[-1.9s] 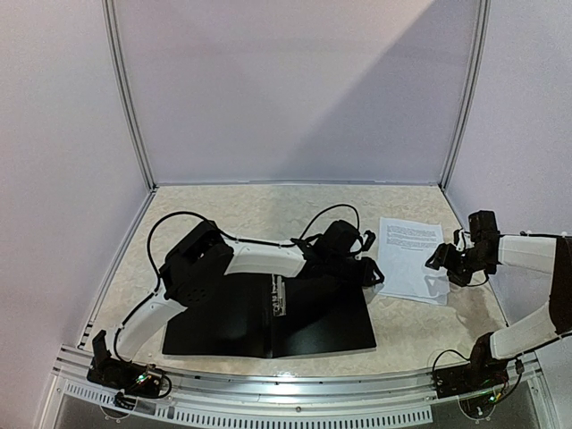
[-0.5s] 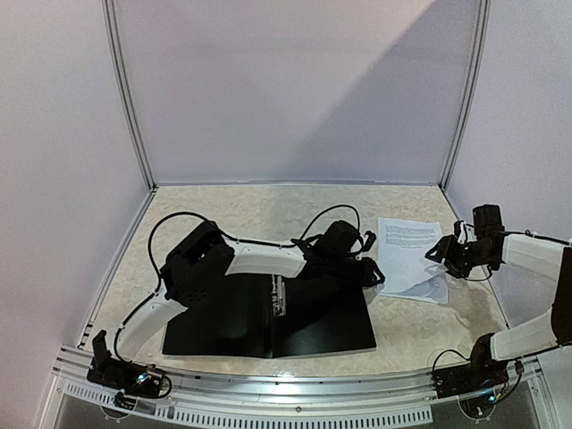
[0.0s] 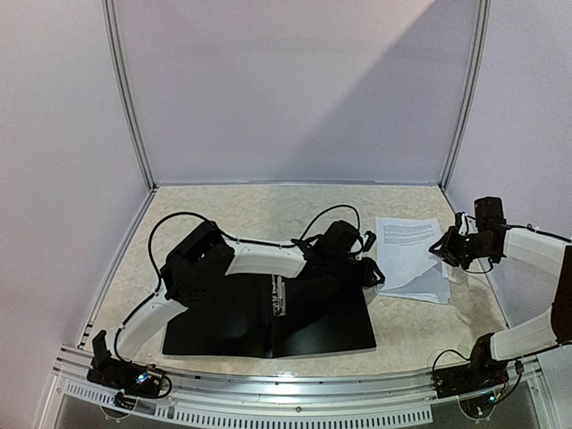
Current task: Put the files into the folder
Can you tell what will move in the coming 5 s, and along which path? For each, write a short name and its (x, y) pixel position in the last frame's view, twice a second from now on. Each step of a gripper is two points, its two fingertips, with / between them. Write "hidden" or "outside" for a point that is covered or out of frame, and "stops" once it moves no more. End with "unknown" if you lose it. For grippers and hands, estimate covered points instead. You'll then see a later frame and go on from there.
printed white paper sheet: (407, 249) (408, 242) (388, 220) (369, 198) (351, 230) (338, 290) (343, 294) (333, 292) (323, 291) (321, 290) (318, 291)
robot's left gripper: (376, 279)/(383, 279) (370, 272)/(381, 272) (347, 207)/(362, 205) (315, 192)/(332, 190) (254, 204)/(272, 205) (241, 225)/(260, 228) (237, 236)/(255, 241) (232, 230)/(250, 234) stops
robot's right gripper: (431, 249)/(435, 252) (434, 244)/(434, 244) (421, 198)/(421, 198) (394, 146)/(394, 146) (349, 260)/(349, 260) (374, 302)/(375, 302) (383, 305)/(384, 305) (368, 303)/(368, 303) (353, 301)/(353, 301) (348, 305)/(348, 305) (347, 303)/(347, 303)

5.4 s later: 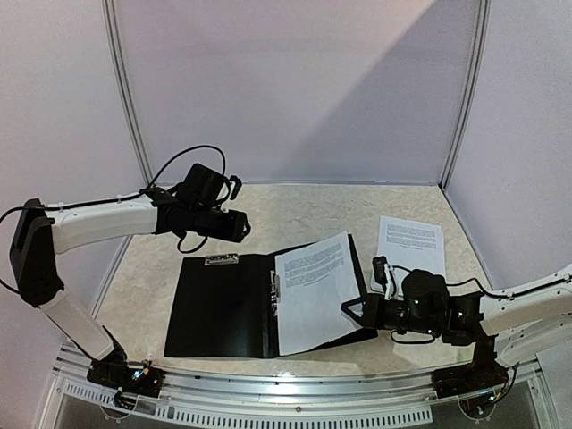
robot's left gripper: (231, 226)/(248, 229) (231, 226)/(248, 229) (231, 226)/(248, 229) (231, 226)/(249, 229) (232, 227)/(249, 230) (231, 227)/(249, 229) (231, 226)/(248, 229) (229, 224)/(246, 226) (235, 223)/(252, 226) (297, 266)/(308, 290) (291, 294)/(297, 320)
robot's right gripper: (342, 306)/(345, 306) (342, 305)/(342, 306) (343, 304)/(343, 304) (343, 303)/(343, 303) (336, 303)/(347, 305) (331, 297)/(354, 298) (329, 303)/(356, 304) (327, 306)/(365, 304) (373, 277)/(412, 274) (384, 233)/(412, 229) (355, 249)/(371, 247)

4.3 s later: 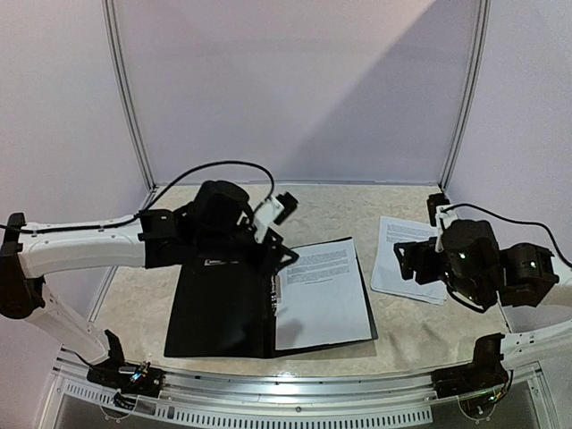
robot's left gripper: (281, 240)/(296, 256) (297, 289)/(303, 315) (285, 290)/(292, 315) (284, 283)/(292, 308) (283, 284)/(291, 308) (282, 284)/(291, 308) (281, 285)/(289, 309) (280, 284)/(289, 309) (278, 275)/(289, 299) (307, 240)/(330, 259) (367, 236)/(387, 243)
robot's right gripper: (394, 247)/(428, 241) (367, 244)/(385, 242) (343, 252)/(357, 251) (344, 258)/(358, 258) (344, 262)/(358, 262) (342, 262)/(355, 262) (339, 258)/(352, 258) (341, 260)/(355, 261) (347, 248)/(370, 248) (426, 235)/(445, 245) (432, 264)/(451, 275)

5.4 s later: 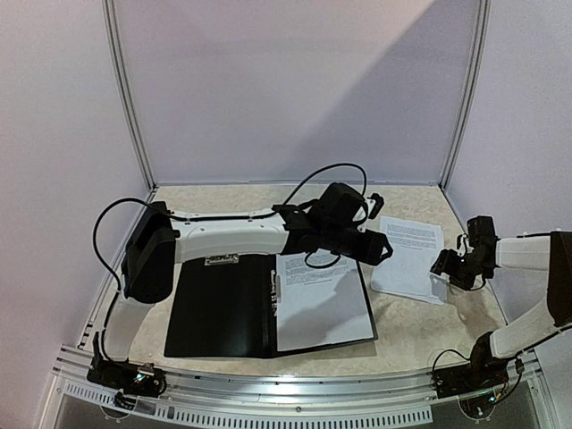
printed white paper sheet: (410, 259) (409, 259) (407, 258) (405, 256) (404, 253) (401, 256) stops
densely printed white paper sheet: (409, 261) (408, 260) (406, 259) (404, 257) (403, 254) (400, 256) stops
robot's left gripper: (372, 246)/(391, 252) (387, 252)/(406, 260) (388, 256)/(407, 265) (387, 259)/(406, 267) (387, 260)/(405, 268) (387, 262)/(406, 271) (385, 264)/(405, 270) (386, 274)/(404, 278) (386, 279)/(404, 283) stops
robot's right gripper: (432, 268)/(451, 279) (426, 266)/(444, 278) (423, 266)/(439, 278) (423, 258)/(438, 271) (422, 251)/(434, 265) (422, 238)/(434, 252) (423, 236)/(436, 250) (424, 234)/(437, 249) (422, 240)/(436, 254) (422, 240)/(436, 254) (423, 234)/(437, 248)

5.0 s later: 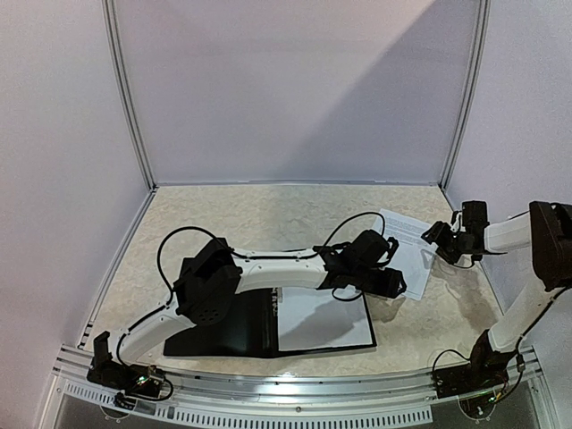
printed white paper sheet: (398, 253) (394, 251) (392, 250) (384, 249) (381, 247) (401, 196) (401, 181) (369, 220) (337, 279) (336, 285) (334, 287)
robot's left gripper: (387, 283)/(404, 287) (387, 284)/(404, 287) (387, 284)/(404, 287) (387, 283)/(404, 285) (387, 282)/(403, 285) (395, 256)/(415, 262) (346, 172)/(372, 178) (197, 194)/(224, 198) (197, 195)/(222, 197) (203, 201)/(227, 204) (206, 204)/(230, 206)
robot's right gripper: (423, 235)/(437, 249) (420, 236)/(433, 250) (414, 235)/(425, 249) (409, 236)/(415, 247) (406, 246)/(406, 246) (416, 184)/(416, 184) (410, 160)/(410, 160) (347, 197)/(348, 197) (365, 268)/(365, 268) (375, 277)/(375, 277) (355, 274)/(355, 274)

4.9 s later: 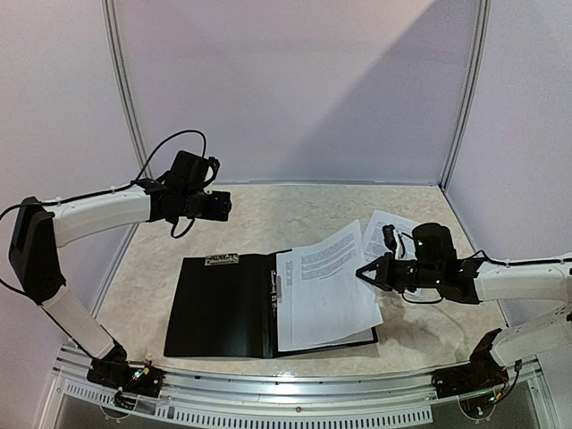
printed white paper sheet: (336, 287) (329, 288) (322, 288) (321, 289) (318, 290) (321, 291) (322, 297) stops
robot's left gripper: (206, 204)/(229, 206) (206, 204)/(229, 205) (206, 203)/(229, 205) (206, 203)/(229, 205) (207, 203)/(230, 205) (208, 204)/(230, 205) (209, 206)/(232, 208) (236, 208)/(257, 212) (260, 251)/(278, 253) (267, 265)/(283, 265) (269, 269)/(284, 269)
robot's right gripper: (357, 273)/(357, 273) (351, 275)/(351, 275) (343, 274)/(343, 274) (342, 275)/(343, 276) (339, 278)/(340, 278) (337, 276)/(345, 280) (339, 281)/(365, 286) (338, 261)/(363, 259) (312, 264)/(312, 264) (308, 277)/(308, 277) (308, 287)/(308, 287)

